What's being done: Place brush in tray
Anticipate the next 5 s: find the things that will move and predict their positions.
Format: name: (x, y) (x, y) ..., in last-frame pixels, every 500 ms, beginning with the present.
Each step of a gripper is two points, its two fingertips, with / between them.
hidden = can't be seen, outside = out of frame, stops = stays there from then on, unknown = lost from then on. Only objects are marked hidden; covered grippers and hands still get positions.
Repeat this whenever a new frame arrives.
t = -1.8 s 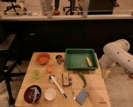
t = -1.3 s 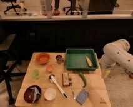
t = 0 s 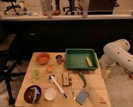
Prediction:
robot's right gripper: (103, 77)/(99, 62) (96, 76)/(93, 61) (85, 74)/(83, 59) (73, 72)/(73, 58) (68, 71)/(69, 57) (67, 71)/(69, 58) (56, 72)/(62, 60) (51, 75)/(59, 63) (48, 80)/(57, 68) (44, 83)/(54, 72) (46, 85)/(56, 77)

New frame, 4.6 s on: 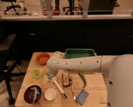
white dish brush: (58, 87) (58, 87) (58, 87) (58, 87) (57, 87) (58, 87) (58, 86) (59, 82) (63, 77) (64, 68) (64, 64)
robot's right gripper: (44, 83)/(54, 73) (47, 86)/(57, 77) (48, 87)/(59, 78) (48, 86)/(58, 77) (50, 84)/(56, 79) (52, 83)/(55, 81) (52, 82)/(55, 80) (53, 78)/(55, 75) (56, 74)/(59, 71) (59, 65)/(62, 63) (59, 58)/(61, 55)

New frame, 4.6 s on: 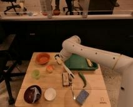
white dish brush: (64, 66) (64, 64) (64, 61) (67, 60) (69, 59) (71, 57) (74, 56) (76, 56) (78, 56) stops
robot's right gripper: (59, 63)/(62, 61) (59, 57)/(62, 55) (59, 57)/(62, 55) (60, 58)/(63, 55) (63, 56)/(66, 53) (66, 54)/(68, 52) (68, 54)/(70, 51) (71, 54)/(73, 52) (72, 54)/(74, 52) (72, 54)/(75, 50) (70, 56)/(77, 49)

